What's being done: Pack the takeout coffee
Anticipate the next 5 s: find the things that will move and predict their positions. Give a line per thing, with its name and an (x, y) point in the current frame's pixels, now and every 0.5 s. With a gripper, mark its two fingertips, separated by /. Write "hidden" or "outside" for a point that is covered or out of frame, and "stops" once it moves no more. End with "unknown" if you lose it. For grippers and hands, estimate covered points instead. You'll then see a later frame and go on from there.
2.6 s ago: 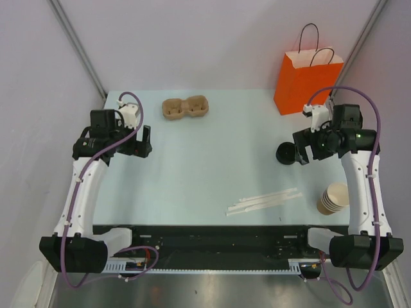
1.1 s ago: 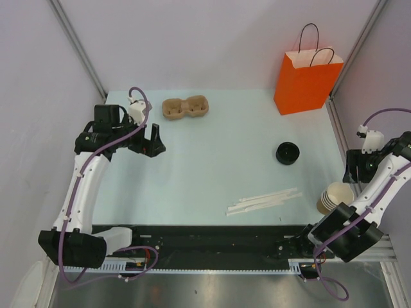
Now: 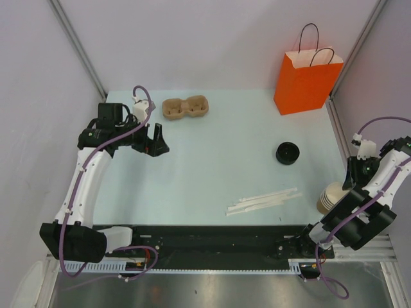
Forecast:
brown paper cup: (338, 194) (334, 190) (338, 186) (339, 171) (329, 144) (270, 140) (220, 160) (205, 169) (202, 172) stops
robot's left gripper: (152, 141)/(169, 149) (152, 142)/(169, 149) (153, 142)/(170, 149) (155, 143)/(171, 150) (154, 140)/(170, 147) (126, 128)/(145, 130) (124, 137)/(145, 142) (127, 142)/(147, 146) (127, 142)/(147, 146) (129, 141)/(148, 146) (151, 141)/(168, 152)
robot's right gripper: (344, 188)/(350, 188) (347, 188)/(347, 188) (352, 183)/(352, 183) (358, 171)/(358, 171) (355, 144)/(355, 144) (279, 130)/(279, 130) (221, 150)/(221, 150) (208, 157)/(208, 157) (207, 164)/(209, 162) (223, 143)/(230, 137) (281, 148)/(288, 145)

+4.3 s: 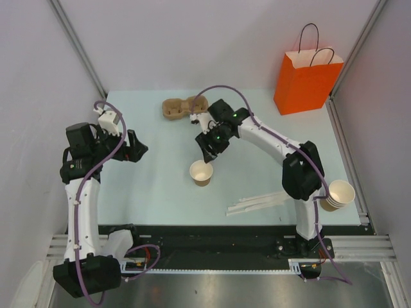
black cup lid: hidden (288, 153) (288, 153) (288, 153) (288, 153) (288, 153) (288, 154) (281, 147) (273, 139) (246, 159) (226, 181)
robot's left gripper: (127, 143)/(147, 147) (144, 140)/(161, 149) (154, 143)/(170, 153) (153, 143)/(170, 154) (153, 143)/(170, 154) (153, 143)/(170, 154) (153, 143)/(170, 154) (154, 144)/(170, 154) (160, 136)/(172, 158) (206, 159)/(203, 183) (224, 171)/(215, 189)
robot's right gripper: (206, 161)/(214, 154) (277, 134)/(285, 131) (281, 154)/(288, 151) (278, 155)/(283, 152) (278, 157)/(282, 154) (279, 157)/(282, 156) (281, 157)/(281, 157) (283, 152)/(283, 152) (266, 144)/(266, 144) (237, 165)/(237, 165) (224, 186)/(224, 186)

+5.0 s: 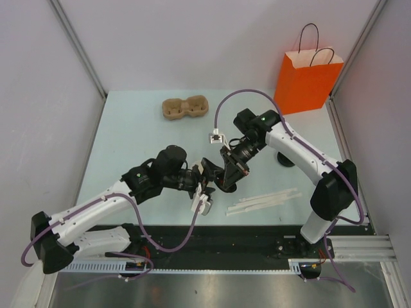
black cup lid: (226, 181) (225, 181) (221, 164) (218, 158) (216, 166) (216, 168) (221, 145) (221, 125) (215, 126) (214, 127) (213, 129)
robot's left gripper: (224, 171)/(216, 190) (221, 183)/(219, 188) (221, 162)/(221, 168) (215, 159)/(216, 161) (215, 169)/(215, 172) (214, 167)/(214, 170) (204, 139)/(208, 147) (187, 112)/(197, 116) (200, 125)/(208, 128) (202, 125)/(206, 127) (203, 127)/(204, 127)
robot's right gripper: (223, 187)/(223, 187) (222, 189)/(222, 189) (242, 148)/(246, 136) (239, 153)/(244, 138) (223, 171)/(225, 156) (220, 172)/(220, 168) (223, 153)/(223, 151) (222, 128)/(223, 128) (214, 129)/(216, 129) (214, 132)/(215, 132) (213, 132)/(215, 132)

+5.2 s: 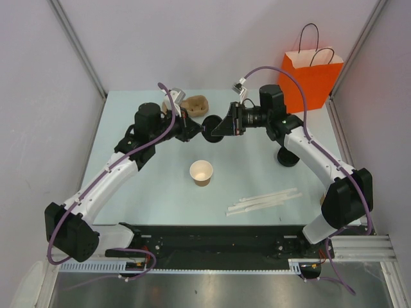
black cup lid: (213, 129) (209, 135) (201, 151) (200, 163) (200, 168) stops
robot's left gripper: (204, 127)/(204, 127) (201, 131)/(201, 131) (190, 148)/(190, 148) (191, 160)/(191, 160) (196, 160)/(196, 160) (196, 163)/(196, 163) (196, 164)/(196, 164) (193, 161)/(198, 165) (181, 144)/(189, 149) (200, 170)/(200, 170) (202, 170)/(202, 170)
robot's right gripper: (212, 133)/(213, 133) (210, 132)/(216, 131) (227, 135)/(237, 131) (255, 126)/(270, 117) (239, 140)/(251, 132) (239, 140)/(249, 132) (239, 140)/(248, 133) (238, 140)/(248, 133) (235, 142)/(244, 135) (209, 158)/(211, 158) (202, 165)/(202, 165)

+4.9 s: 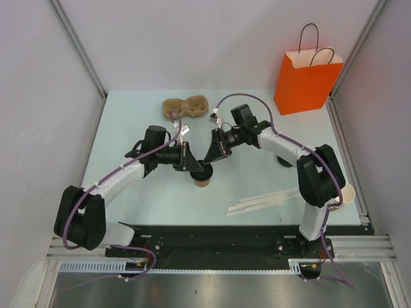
robot's left gripper: (203, 169)/(203, 169) (200, 172)/(200, 172) (201, 173)/(201, 173) (202, 173)/(202, 173) (202, 175)/(202, 175) (201, 175)/(201, 175) (201, 174)/(201, 174) (199, 170)/(199, 170) (188, 161)/(191, 160) (175, 160)/(179, 157) (174, 159)/(178, 156)
robot's right gripper: (204, 163)/(204, 163) (201, 170)/(201, 170) (202, 171)/(202, 171) (204, 172)/(204, 172) (204, 172)/(204, 172) (204, 172)/(204, 172) (202, 172)/(202, 172) (199, 169)/(199, 169) (206, 172)/(208, 172) (212, 187)/(214, 187) (210, 177)/(211, 178)

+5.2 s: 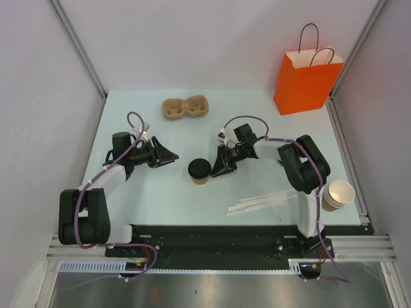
robot's left gripper: (174, 160)/(178, 156) (174, 161)/(178, 158) (175, 156)/(178, 154) (192, 159)/(192, 159) (194, 164)/(194, 164) (195, 164)/(195, 164) (195, 164)/(195, 164) (194, 157)/(194, 157) (180, 158)/(182, 158) (180, 166)/(182, 165) (182, 166)/(184, 165)
robot's right gripper: (210, 175)/(212, 176) (206, 166)/(208, 167) (211, 148)/(213, 149) (197, 152)/(199, 153) (198, 161)/(199, 162) (199, 162)/(200, 163) (199, 162)/(200, 163) (194, 156)/(195, 157) (206, 153)/(208, 155) (207, 162)/(209, 163) (206, 163)/(208, 164)

